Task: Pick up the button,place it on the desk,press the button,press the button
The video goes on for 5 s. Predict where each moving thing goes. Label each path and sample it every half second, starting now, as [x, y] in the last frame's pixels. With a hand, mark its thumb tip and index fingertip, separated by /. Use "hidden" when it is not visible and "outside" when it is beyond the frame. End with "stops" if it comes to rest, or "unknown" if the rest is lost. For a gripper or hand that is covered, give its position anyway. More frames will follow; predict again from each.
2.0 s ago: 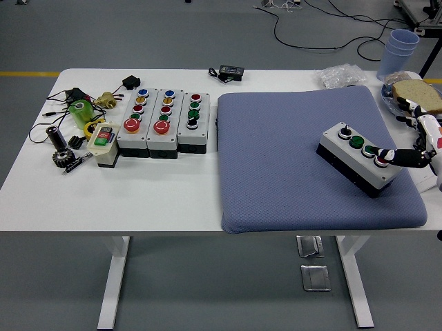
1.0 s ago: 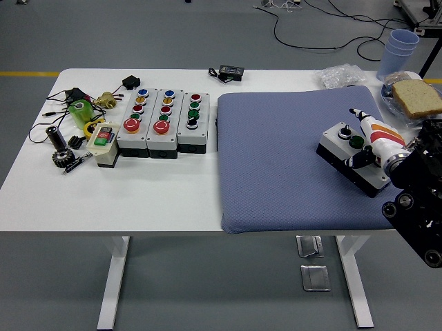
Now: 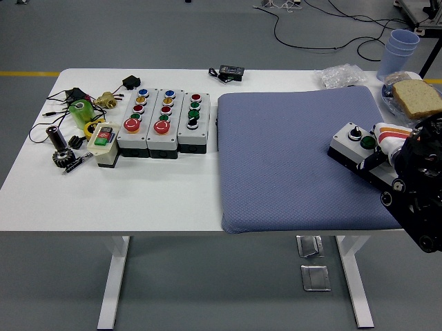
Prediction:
grey push-button box: [371, 158] [361, 149] [309, 172] [298, 180] [302, 179] [304, 178] [306, 179] stops
five-fingered robot hand: [358, 168]/[369, 132] [353, 161]/[363, 121] [309, 190]/[292, 147] [300, 196]/[279, 154] [302, 195]/[284, 155] [304, 195]/[285, 155] [306, 196]/[287, 156] [309, 196]/[290, 156] [310, 195]/[285, 155] [306, 184]/[286, 140] [325, 159]/[314, 113]

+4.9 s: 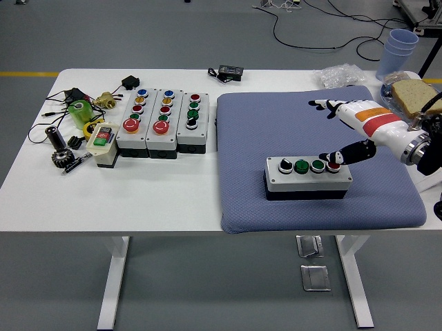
five-fingered robot hand: [320, 157]/[309, 103] [341, 168]/[331, 152] [349, 169]/[338, 161] [349, 172]/[339, 163] [348, 177]/[338, 166] [343, 164]/[333, 155] [334, 170]/[323, 161] [326, 175]/[318, 164] [326, 170]/[317, 162] [324, 135]/[326, 108] [356, 116]/[362, 87]

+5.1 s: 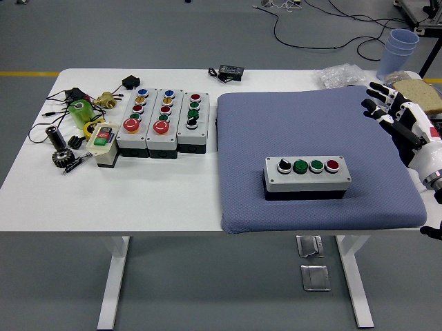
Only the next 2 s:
five-fingered robot hand: [365, 113]/[370, 85] [398, 109]/[393, 105] [404, 110]/[396, 111] stops

